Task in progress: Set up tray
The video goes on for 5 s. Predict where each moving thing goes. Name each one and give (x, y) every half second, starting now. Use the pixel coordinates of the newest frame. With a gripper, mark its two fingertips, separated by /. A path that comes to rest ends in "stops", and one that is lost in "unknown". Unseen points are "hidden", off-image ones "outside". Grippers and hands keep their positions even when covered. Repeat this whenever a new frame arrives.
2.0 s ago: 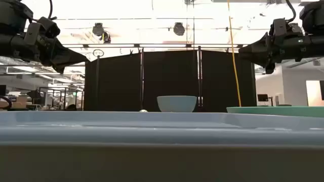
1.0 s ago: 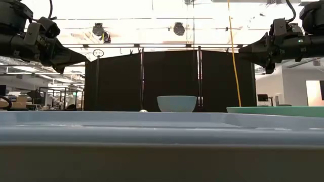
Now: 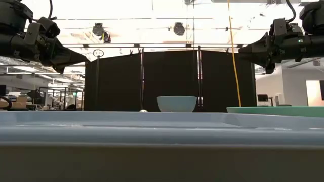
robot's right gripper: (235, 56)/(236, 61) (235, 56)/(236, 61) (235, 56)/(236, 61) (235, 56)/(236, 61) (235, 56)/(236, 61) (235, 56)/(236, 61) (235, 56)/(236, 61) (235, 56)/(236, 61) (235, 55)/(236, 60) (235, 52)/(236, 57) (247, 11)/(243, 20)

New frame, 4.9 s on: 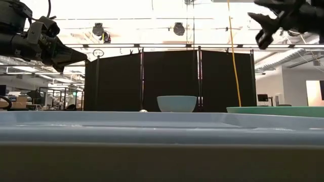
pink cup: hidden hidden hidden hidden hidden hidden hidden hidden (220, 35) (215, 60) (211, 84)
robot's left gripper: (85, 56)/(85, 55) (86, 57)/(86, 56) (85, 61)/(85, 60) stops
robot's right gripper: (247, 8)/(242, 17) outside outside outside outside outside outside (275, 4)/(275, 4) (195, 46)/(195, 46) (210, 75)/(210, 75) (211, 91)/(211, 91)

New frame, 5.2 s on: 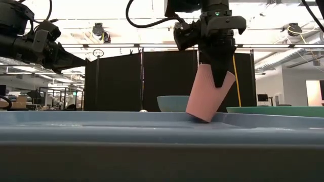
pink cup: (209, 93) (201, 93) (193, 94) (192, 93) stops
green plate: (283, 113) (283, 113) (283, 113) (283, 113) (283, 113) (283, 113) (283, 113) (283, 113) (283, 113) (281, 111) (275, 103)
robot's right gripper: (215, 91)/(215, 91) (205, 91)/(205, 92) (194, 88)/(194, 92) (190, 90)/(191, 92) (191, 81)/(191, 86) (186, 36)/(188, 45) (271, 71)/(274, 70) (289, 110)/(295, 108) (289, 109)/(295, 107) (302, 122)/(308, 120) (301, 122)/(302, 122)

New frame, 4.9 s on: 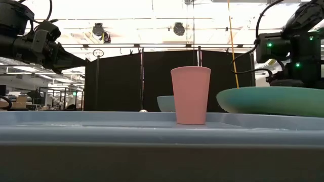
green plate: (277, 102) (267, 107) (259, 103) (235, 84) (209, 43) (201, 10) hidden hidden hidden (195, 48) (173, 99)
blue-grey tray: (152, 129) (152, 129) (152, 129) (152, 129) (152, 129) (152, 129) (152, 129) (152, 129) (152, 129) (152, 129) (155, 139)
robot's right gripper: (299, 123)/(303, 122) (286, 115)/(286, 115) (279, 100)/(280, 100) (257, 84)/(257, 84) (233, 56)/(233, 56) (206, 13)/(206, 13) outside (179, 17)/(179, 17) (191, 59)/(191, 59) (200, 72)/(200, 72) (194, 87)/(194, 87)

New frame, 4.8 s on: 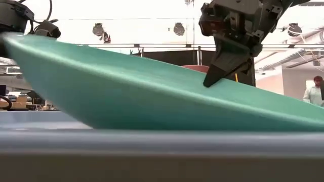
green plate: (171, 93) (175, 109) (175, 102) stops
blue-grey tray: (154, 134) (157, 146) stops
robot's right gripper: (193, 86)/(193, 86) (196, 88)/(198, 89) (191, 82)/(195, 88) outside (180, 9)/(184, 13) (196, 68)/(199, 68) (191, 86)/(195, 86) (189, 92)/(195, 92) (186, 96)/(192, 97) (188, 103)/(193, 103) (181, 95)/(181, 95)

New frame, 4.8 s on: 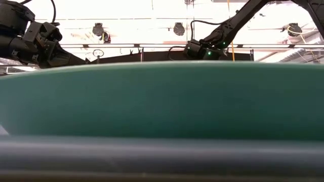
light blue bowl: hidden hidden hidden hidden (220, 50) (219, 59) (218, 57) stops
robot's right gripper: (187, 102)/(188, 102) (166, 55)/(166, 55) outside (153, 2)/(153, 2) (170, 63)/(170, 63) (171, 63)/(170, 64) (166, 60)/(165, 61) (152, 49)/(152, 54) outside/(204, 2) (248, 21)/(247, 24) (247, 43)/(246, 46)

